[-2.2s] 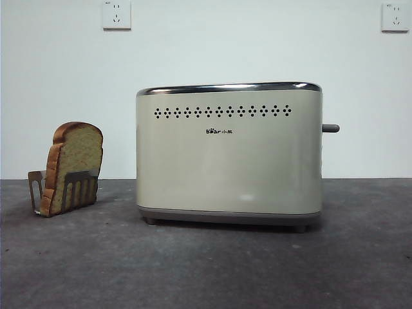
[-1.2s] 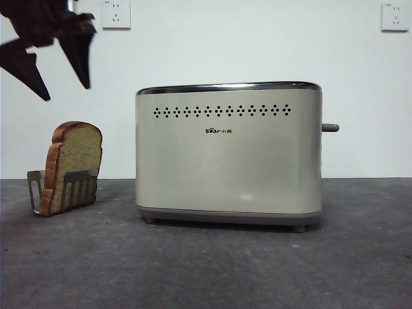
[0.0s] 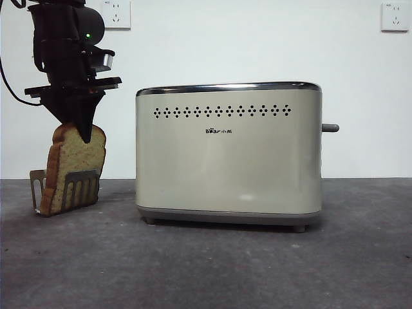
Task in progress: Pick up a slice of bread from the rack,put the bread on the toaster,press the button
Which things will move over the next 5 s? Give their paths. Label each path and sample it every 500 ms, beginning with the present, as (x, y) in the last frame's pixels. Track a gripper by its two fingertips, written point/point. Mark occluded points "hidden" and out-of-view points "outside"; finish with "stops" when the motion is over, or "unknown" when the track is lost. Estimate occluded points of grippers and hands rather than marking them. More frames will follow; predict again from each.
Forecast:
slice of bread: (74, 169) (75, 134) (76, 62) (126, 12) (186, 0) (209, 16) (213, 28) (209, 40) (213, 54) (219, 72) (223, 90)
left gripper: (79, 140)/(87, 143) (77, 107)/(85, 109) (72, 32)/(80, 34) outside outside outside outside (192, 10)/(196, 8) (203, 29)/(207, 27) (213, 50)/(216, 50) (218, 67)/(222, 67)

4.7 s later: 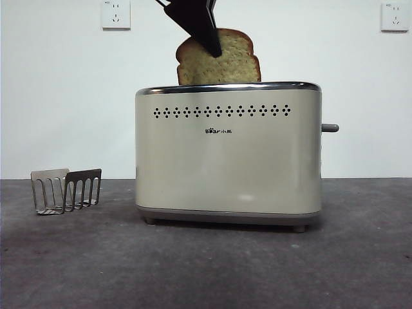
slice of bread: (220, 79) (225, 97) (227, 96) (229, 95) (229, 96) (228, 103) (228, 122) (228, 130) stops
gray toaster lever: (330, 128) (330, 128) (330, 128) (330, 128) (330, 129) (330, 136) (330, 157) (330, 167) (330, 169) (330, 169) (330, 161)
left gripper: (214, 57)/(218, 57) (221, 73)/(225, 73) outside outside outside outside outside outside outside outside outside
right gripper: outside outside outside (379, 47)/(382, 51) (331, 103)/(333, 107) (324, 128)/(327, 132) (322, 149)/(325, 152) (321, 158)/(324, 162) (323, 159)/(325, 163) (324, 160)/(326, 164) (329, 153)/(332, 157)

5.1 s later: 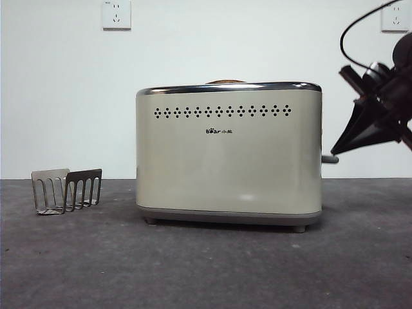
slice of bread: (228, 130) (228, 103) stops
gray toaster lever: (330, 159) (330, 135) stops
right gripper: (331, 151)/(333, 154) (351, 72)/(353, 75) outside outside outside outside outside outside outside outside outside

